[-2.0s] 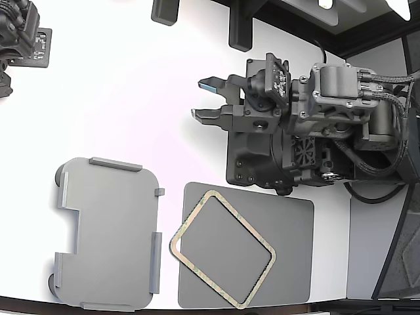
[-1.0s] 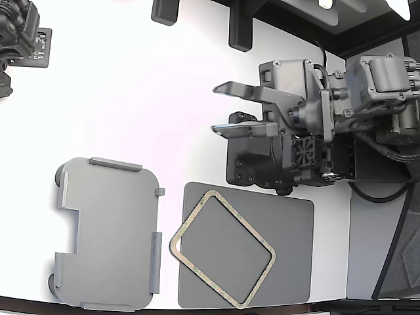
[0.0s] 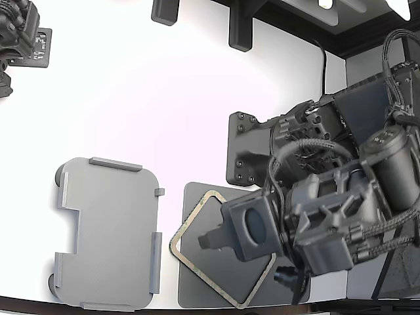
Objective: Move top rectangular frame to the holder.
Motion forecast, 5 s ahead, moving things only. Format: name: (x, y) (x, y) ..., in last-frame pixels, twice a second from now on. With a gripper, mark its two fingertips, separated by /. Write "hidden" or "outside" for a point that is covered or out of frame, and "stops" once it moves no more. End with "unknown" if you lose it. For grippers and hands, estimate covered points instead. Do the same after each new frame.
tan rectangular frame: (224, 249) (224, 249) (224, 249) (224, 249) (224, 249) (224, 249) (224, 249) (225, 249) (226, 254) (221, 275) (208, 290)
right gripper: (205, 245)/(199, 242) (232, 281)/(221, 295) (227, 287)/(216, 301) (233, 286)/(224, 299) (226, 287)/(217, 300) (222, 288)/(214, 300) (223, 290)/(217, 296) (221, 291)/(218, 294) (218, 293)/(216, 296) (215, 309)/(214, 310) (201, 297)/(201, 299)

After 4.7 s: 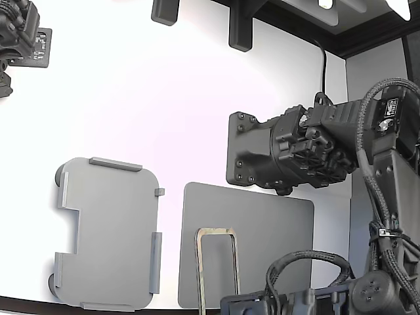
tan rectangular frame: (219, 283) (201, 294) (182, 304) (158, 283) (132, 256) (115, 238) (112, 236) (115, 232) stops
right gripper: (213, 314)/(213, 314) (193, 285)/(193, 289) (173, 256)/(173, 263) (163, 236)/(162, 242) (155, 219)/(154, 222) (150, 209)/(149, 211) (148, 212)/(147, 214) (150, 208)/(149, 210) (148, 211)/(147, 213) stops

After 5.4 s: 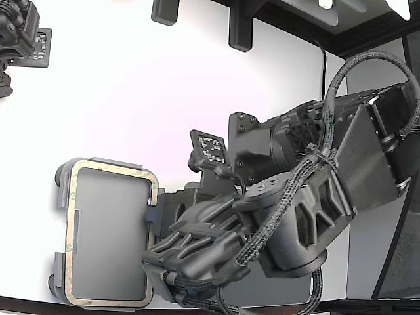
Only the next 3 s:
right gripper: (146, 212)/(145, 214) (147, 212)/(143, 214) (145, 207)/(137, 206) (142, 162)/(130, 172) (184, 79)/(174, 103) (211, 72)/(203, 101) (201, 81)/(193, 111)

